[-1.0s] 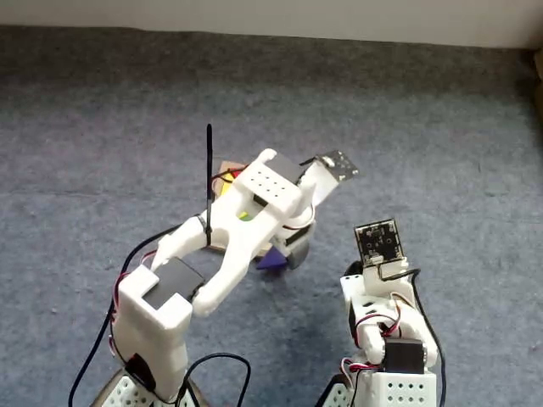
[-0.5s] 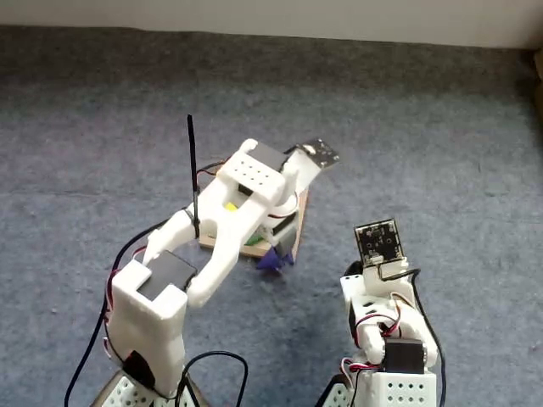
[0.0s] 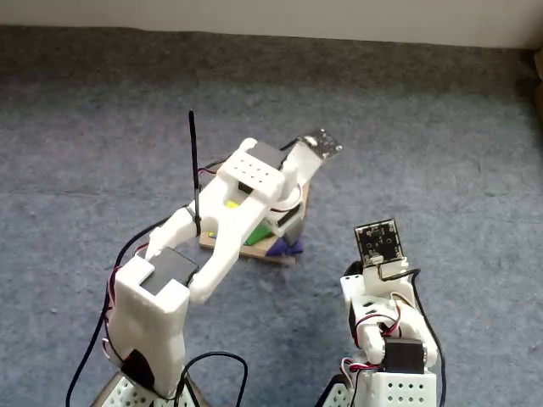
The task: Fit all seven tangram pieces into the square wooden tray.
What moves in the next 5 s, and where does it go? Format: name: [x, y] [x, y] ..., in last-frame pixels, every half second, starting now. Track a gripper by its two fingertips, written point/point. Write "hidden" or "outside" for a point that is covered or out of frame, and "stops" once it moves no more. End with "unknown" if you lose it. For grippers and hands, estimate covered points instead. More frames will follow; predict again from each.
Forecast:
left gripper: [289, 246]/[281, 238] [284, 243]/[276, 235] [279, 241]/[271, 231] [267, 242]/[259, 233] [250, 245]/[243, 237] [233, 248]/[226, 242] [212, 257]/[205, 252] [190, 270]/[181, 266] [167, 282]/[157, 280] [164, 286]/[154, 285] [165, 288]/[155, 287]
right gripper: [356, 264]/[367, 265] [356, 264]/[367, 265] [356, 264]/[367, 265] [356, 264]/[367, 265] [356, 264]/[367, 265] [356, 264]/[367, 265] [354, 265]/[365, 266] [350, 268]/[361, 268] [345, 270]/[356, 270] [340, 274]/[351, 273] [335, 279]/[346, 277]

